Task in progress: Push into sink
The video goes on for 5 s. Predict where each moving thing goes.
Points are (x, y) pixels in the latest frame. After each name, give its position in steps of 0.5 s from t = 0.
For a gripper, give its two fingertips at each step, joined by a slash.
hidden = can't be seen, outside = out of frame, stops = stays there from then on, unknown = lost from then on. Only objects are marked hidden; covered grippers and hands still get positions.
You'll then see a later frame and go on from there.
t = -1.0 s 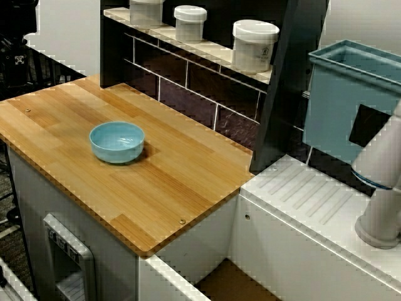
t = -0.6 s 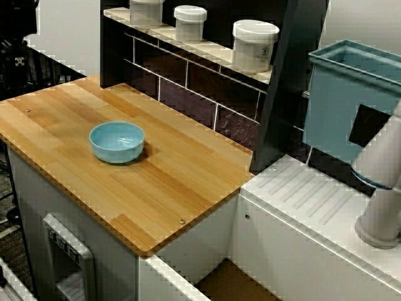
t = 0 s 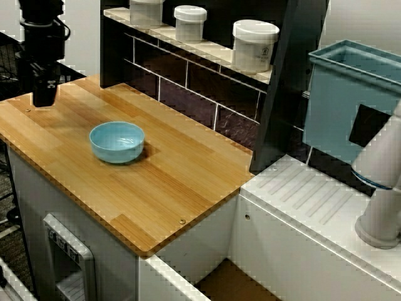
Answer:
light blue bowl: (117, 142) (117, 142) (117, 142) (117, 142) (117, 142) (118, 143) (118, 143) (132, 151) (140, 156) (141, 156) (146, 158)
black robot gripper: (44, 105)/(27, 92) (55, 105)/(38, 90) (57, 109)/(41, 94) (63, 119)/(47, 105) (72, 127)/(56, 112) (83, 129)/(67, 114) (95, 131)/(78, 115) (98, 142)/(82, 126) (99, 146)/(83, 129) (96, 137)/(80, 120) (101, 136)/(85, 119)

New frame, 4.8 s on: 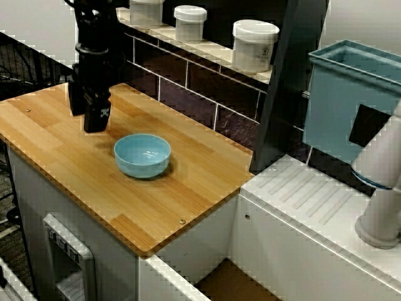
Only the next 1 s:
light blue bowl: (142, 156) (152, 163) (161, 170)
black robot gripper: (95, 131)/(78, 114) (111, 143)/(95, 125) (128, 154)/(112, 136)

